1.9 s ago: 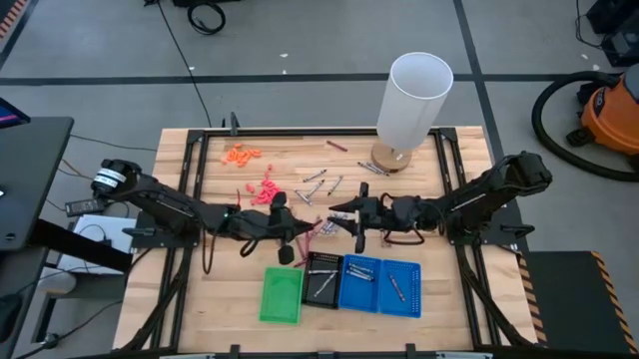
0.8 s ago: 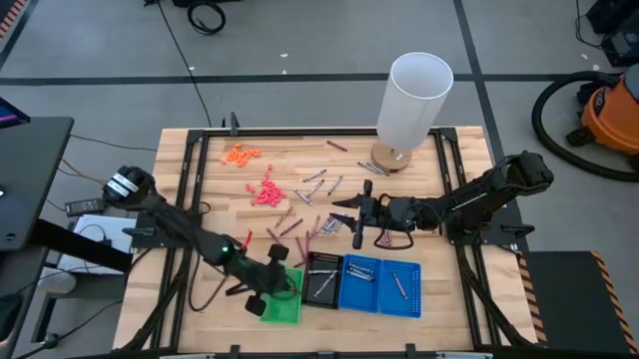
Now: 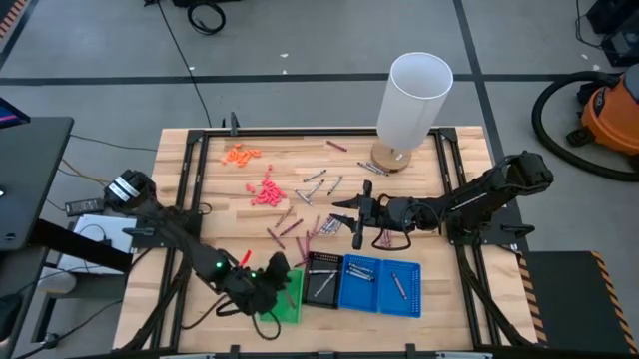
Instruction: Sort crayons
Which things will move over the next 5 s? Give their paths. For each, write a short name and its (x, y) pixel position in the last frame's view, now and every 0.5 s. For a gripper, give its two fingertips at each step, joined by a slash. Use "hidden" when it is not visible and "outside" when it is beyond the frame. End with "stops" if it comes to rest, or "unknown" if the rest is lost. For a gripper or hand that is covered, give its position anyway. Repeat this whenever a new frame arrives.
red crayon: (292, 227) (292, 227) hidden hidden hidden hidden hidden hidden hidden hidden (277, 299)
robot's left gripper: (293, 277)/(288, 283) (298, 236)/(297, 245) (294, 221)/(297, 229) (292, 223)/(295, 230) (293, 228)/(293, 229) (295, 222)/(295, 223) (299, 260)/(298, 260) (292, 293)/(291, 294) (296, 288)/(291, 294) (290, 266)/(286, 273) (283, 249)/(279, 256)

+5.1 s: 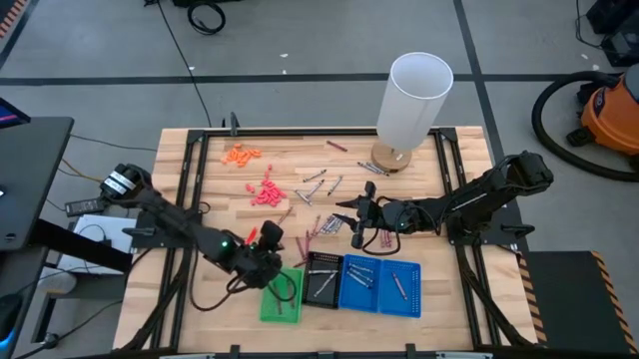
red crayon: (276, 238) (276, 238) (276, 238) (276, 238) (276, 238) (277, 236) (282, 243) (287, 260) (292, 280) (289, 290) (287, 294)
robot's left gripper: (282, 248)/(279, 255) (276, 241)/(273, 248) (278, 236)/(275, 243) (278, 234)/(276, 239) (273, 237)/(271, 241) (270, 240)/(270, 240) (281, 238)/(281, 239) (287, 257)/(287, 258) (291, 277)/(291, 277) (289, 285)/(287, 287) (295, 256)/(292, 262)

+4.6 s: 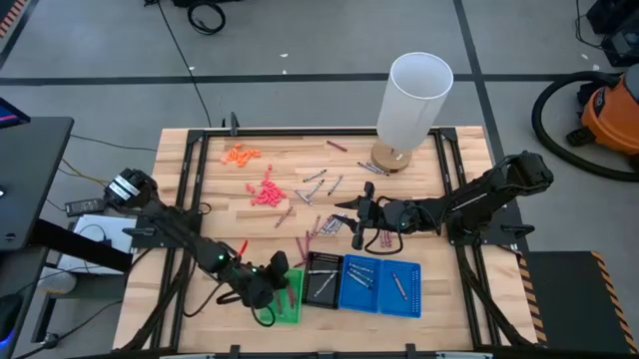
mauve crayon: (284, 217) hidden hidden hidden hidden hidden hidden hidden (332, 213) (332, 213) (335, 218)
robot's left gripper: (290, 283)/(287, 286) (295, 250)/(292, 256) (289, 215)/(290, 221) (284, 211)/(289, 220) (283, 216)/(285, 221) (291, 215)/(291, 215) (318, 213)/(318, 213) (329, 213)/(329, 214) (332, 210)/(332, 211) (331, 207)/(332, 211) (330, 208)/(332, 222)
robot's right gripper: (332, 215)/(335, 205) (332, 216)/(335, 206) (332, 216)/(334, 207) (331, 216)/(334, 206) (331, 216)/(334, 206) (331, 216)/(334, 206) (330, 212)/(332, 202) (329, 210)/(332, 200) (330, 209)/(331, 201) (330, 208)/(330, 205) (330, 221)/(331, 219)

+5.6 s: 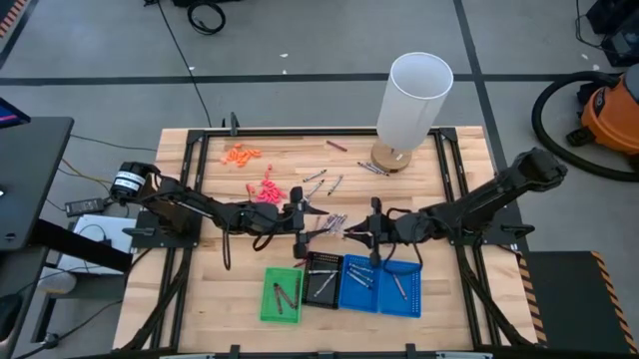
mauve crayon: (345, 232) (369, 258) (396, 282) hidden hidden (391, 293) stops
robot's left gripper: (329, 213)/(330, 228) (329, 213)/(330, 228) (329, 213)/(329, 229) (328, 213)/(329, 228) (328, 212)/(330, 227) (313, 207)/(316, 221) (297, 207)/(302, 218) (292, 217)/(292, 227) (299, 227)/(295, 236) (303, 237)/(298, 244) (300, 240)/(295, 246)
robot's right gripper: (344, 234)/(344, 231) (368, 261)/(368, 259) (388, 277)/(388, 275) (395, 286)/(396, 281) (395, 285)/(397, 277) (394, 254)/(398, 248) (391, 232)/(397, 226) (383, 226)/(388, 220) (380, 221)/(385, 214) (376, 226)/(380, 218) (375, 226)/(379, 218)

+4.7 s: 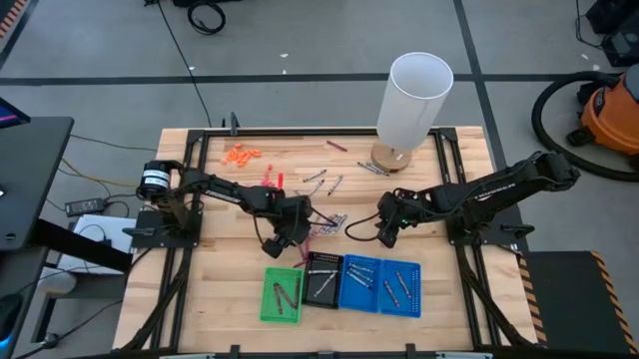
red crayon: (301, 248) (296, 245) (291, 241) (289, 241) (295, 259) (299, 282) (296, 288) hidden (283, 289) stops
robot's left gripper: (301, 238)/(296, 245) (297, 242)/(294, 246) (288, 243)/(288, 243) (283, 236)/(283, 236) (297, 265)/(297, 266) (303, 275)/(302, 275) (300, 279)/(298, 281) (295, 282)/(287, 287) (303, 257)/(296, 264) (298, 223)/(294, 230) (298, 204)/(295, 212)
robot's right gripper: (375, 226)/(379, 218) (375, 225)/(379, 218) (375, 226)/(379, 218) (373, 220)/(378, 212) (357, 208)/(361, 198) (355, 205)/(359, 196) (354, 206)/(358, 196) stops

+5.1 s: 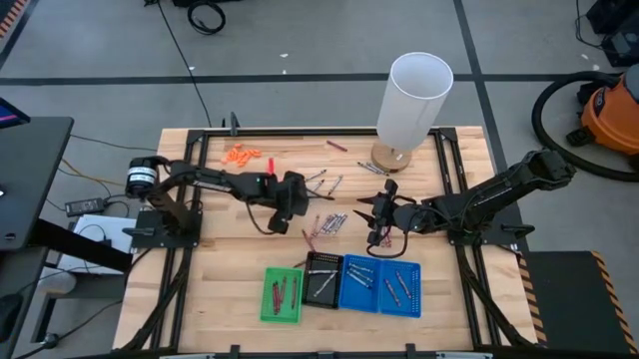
gray crayon: hidden hidden (304, 197) (304, 197) hidden hidden (319, 200) (320, 234) (326, 260) hidden (319, 275)
robot's left gripper: (300, 202)/(297, 210) (301, 192)/(299, 200) (301, 192)/(299, 199) (297, 203)/(297, 203) (295, 200)/(295, 200) (305, 198)/(305, 199) (319, 196)/(319, 196) (319, 239)/(319, 240) (327, 266)/(327, 266) (325, 265)/(322, 273) (315, 235)/(313, 244)
robot's right gripper: (354, 210)/(357, 200) (354, 210)/(357, 200) (354, 210)/(357, 200) (355, 210)/(358, 200) (355, 212)/(358, 202) (349, 210)/(353, 200) (340, 207)/(343, 195) (345, 219)/(348, 208) (359, 204)/(364, 194) (361, 209)/(365, 199) (361, 212)/(365, 202)

